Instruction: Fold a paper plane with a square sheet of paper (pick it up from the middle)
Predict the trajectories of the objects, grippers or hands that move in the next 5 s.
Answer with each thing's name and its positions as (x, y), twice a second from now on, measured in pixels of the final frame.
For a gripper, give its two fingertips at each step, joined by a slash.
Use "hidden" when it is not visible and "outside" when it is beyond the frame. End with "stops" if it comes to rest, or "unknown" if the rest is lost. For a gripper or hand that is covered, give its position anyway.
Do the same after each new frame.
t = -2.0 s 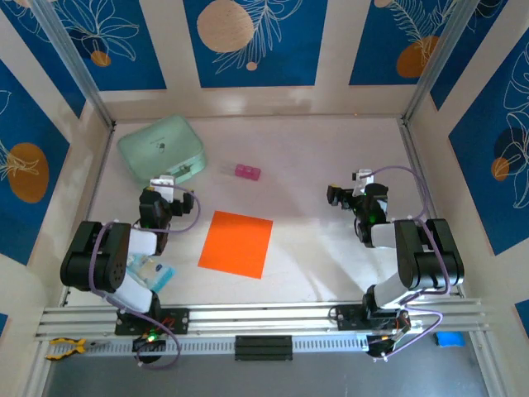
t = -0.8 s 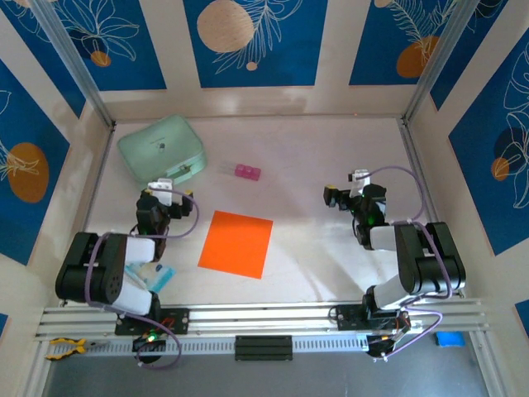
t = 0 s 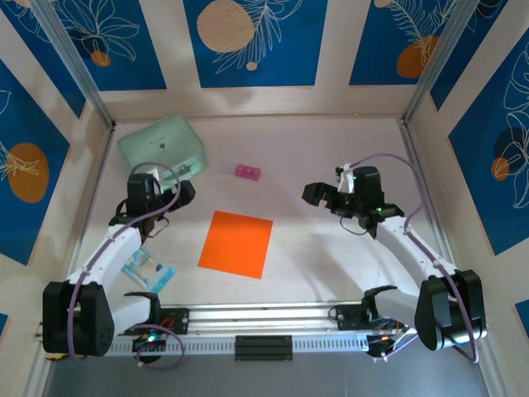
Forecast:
orange paper sheet: (236, 244) (236, 244) (244, 241) (253, 239) stops
robot's left gripper: (166, 200)/(189, 188) (213, 234)/(235, 229) (221, 245)/(245, 242) (237, 242)/(258, 232) (237, 224)/(260, 222) (246, 232)/(270, 235) (241, 231)/(268, 235) (238, 231)/(265, 235) (236, 233)/(264, 235) stops
robot's right gripper: (304, 193)/(324, 200) (287, 223)/(308, 230) (290, 224)/(312, 233) (298, 231)/(320, 243) (299, 231)/(321, 243) (301, 230)/(324, 243) stops

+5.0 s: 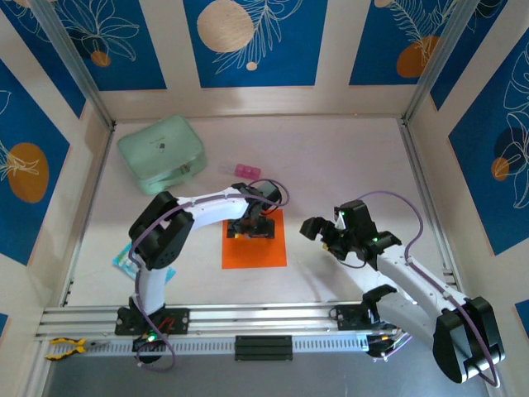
orange paper sheet: (254, 239) (254, 239) (254, 238) (254, 238) (261, 235) (276, 229) (283, 226) (283, 228) (282, 230) (281, 232) (278, 233)
robot's left gripper: (238, 236)/(264, 236) (238, 236)/(264, 237) (239, 236)/(264, 237) (244, 235)/(261, 237) (254, 232)/(263, 232) (274, 226)/(281, 225) (276, 223)/(282, 220) (275, 224)/(281, 220) (274, 228)/(280, 224) (267, 231)/(278, 226) (257, 231)/(269, 228)
robot's right gripper: (304, 231)/(324, 245) (305, 231)/(325, 245) (305, 232)/(326, 246) (305, 232)/(326, 247) (305, 232)/(326, 247) (304, 229)/(325, 243) (306, 223)/(325, 240) (302, 218)/(320, 234) (306, 214)/(323, 229) (304, 220)/(320, 234) (300, 226)/(314, 238)

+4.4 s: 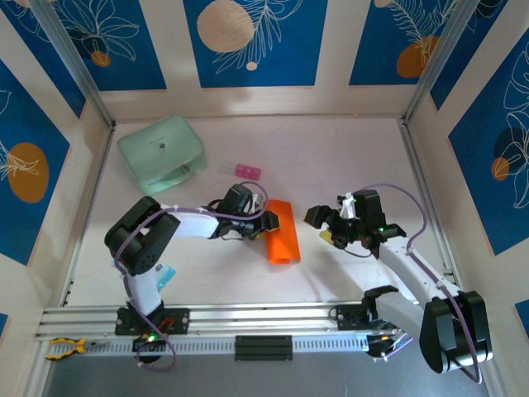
robot's left gripper: (269, 231)/(279, 226) (258, 231)/(271, 228) (256, 231)/(268, 229) stops
robot's right gripper: (305, 219)/(321, 233) (301, 225)/(315, 238) (296, 224)/(310, 236) (297, 225)/(311, 236) (298, 226)/(313, 238) stops

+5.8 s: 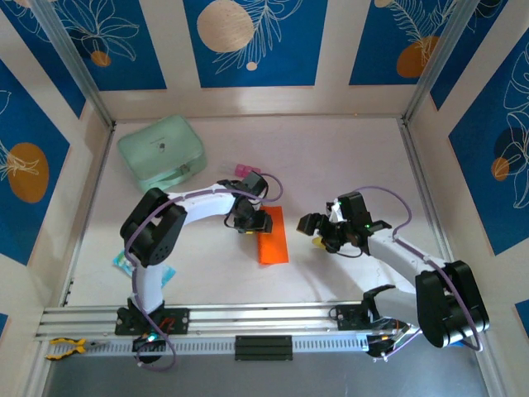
robot's right gripper: (299, 229)/(314, 240) (298, 229)/(314, 241) (295, 231)/(306, 240) (292, 232)/(303, 239) (296, 230)/(307, 238) (297, 229)/(309, 237) (302, 229)/(314, 238) stops

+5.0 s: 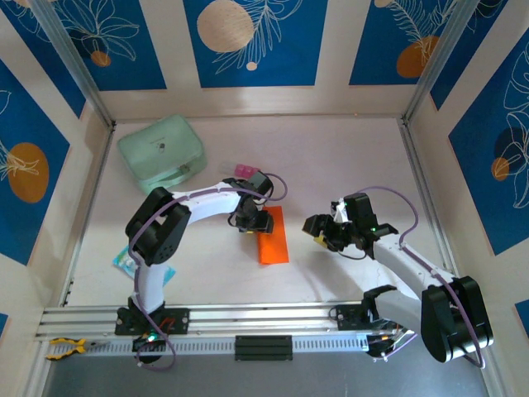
robot's left gripper: (253, 231)/(266, 232) (253, 231)/(266, 232) (253, 231)/(266, 232) (253, 231)/(266, 232) (253, 232)/(265, 233) (253, 231)/(267, 232) (250, 217)/(258, 216) (273, 218)/(273, 218) (270, 229)/(270, 229) (264, 234)/(264, 233) (270, 233)/(271, 233)
robot's right gripper: (304, 229)/(316, 238) (300, 234)/(309, 241) (296, 236)/(303, 241) (283, 230)/(283, 231) (275, 231)/(275, 231) (277, 232)/(277, 232) (281, 226)/(282, 227) stops

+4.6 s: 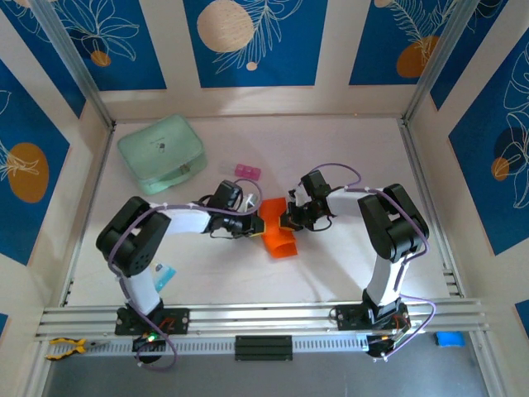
robot's left gripper: (265, 231)/(266, 231) (269, 237)/(269, 237) (263, 241)/(264, 241) (273, 239)/(273, 239) (266, 248)/(267, 248) (273, 244)/(273, 244) (268, 255)/(268, 255) (266, 259)/(266, 259) (267, 256)/(267, 256) (270, 260)/(271, 260) (265, 251)/(265, 251)

